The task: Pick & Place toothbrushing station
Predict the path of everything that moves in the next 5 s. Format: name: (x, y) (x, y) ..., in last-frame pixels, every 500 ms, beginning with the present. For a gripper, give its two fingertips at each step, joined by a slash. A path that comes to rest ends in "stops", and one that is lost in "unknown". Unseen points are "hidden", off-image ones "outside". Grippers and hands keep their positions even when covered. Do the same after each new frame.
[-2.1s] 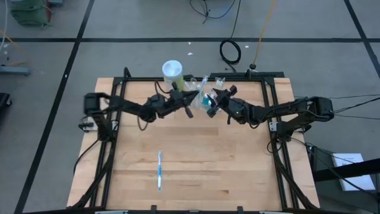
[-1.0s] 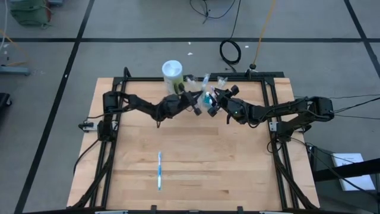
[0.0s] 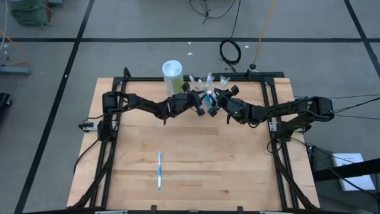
blue and white toothbrush: (159, 171) (159, 171) (159, 171) (159, 171) (159, 171) (159, 171) (159, 171) (159, 164) (169, 147) (177, 136) (178, 135)
robot's left gripper: (205, 91)/(206, 94) (203, 87)/(206, 94) (200, 81)/(204, 87) (180, 89)/(183, 96) (162, 113)/(165, 119) (154, 145)/(158, 149) (157, 157)/(161, 161) (163, 155)/(164, 157) (176, 140)/(176, 140) (179, 129)/(179, 129) (179, 130)/(179, 130)
robot's right gripper: (210, 94)/(215, 89) (209, 95)/(214, 90) (214, 97)/(220, 91) (214, 106)/(218, 100) (207, 113)/(211, 108) (207, 117)/(210, 111) (207, 117)/(210, 111) (207, 117)/(210, 111) (199, 117)/(202, 111) (182, 130)/(182, 123) (178, 132)/(179, 125)

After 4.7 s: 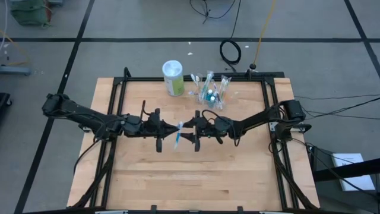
blue and white toothbrush: (178, 135) (178, 135) (179, 132) (181, 128) (182, 127) (182, 126) (187, 117) (204, 106) (225, 99) stops
robot's left gripper: (180, 129)/(180, 129) (178, 132)/(178, 133) (175, 130)/(175, 130) (178, 124)/(178, 124) (182, 125)/(182, 126) (182, 125)/(182, 126) (179, 120)/(181, 125) (177, 115)/(179, 123) (178, 108)/(180, 114) (177, 105)/(180, 112) (164, 99)/(167, 105)
robot's right gripper: (178, 133)/(179, 126) (178, 133)/(179, 126) (179, 133)/(179, 126) (179, 133)/(179, 126) (179, 131)/(179, 127) (179, 129)/(179, 129) (181, 123)/(181, 122) (212, 96)/(213, 96) (225, 95)/(226, 94) (224, 98)/(226, 97) (223, 103)/(228, 99)

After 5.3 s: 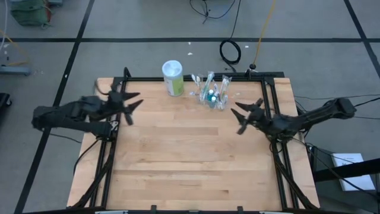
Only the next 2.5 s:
robot's left gripper: (142, 94)/(146, 100) (137, 107)/(138, 114) (146, 115)/(146, 121) (149, 117)/(149, 124) stops
robot's right gripper: (231, 108)/(235, 103) (235, 136)/(235, 129) (239, 135)/(239, 132) stops

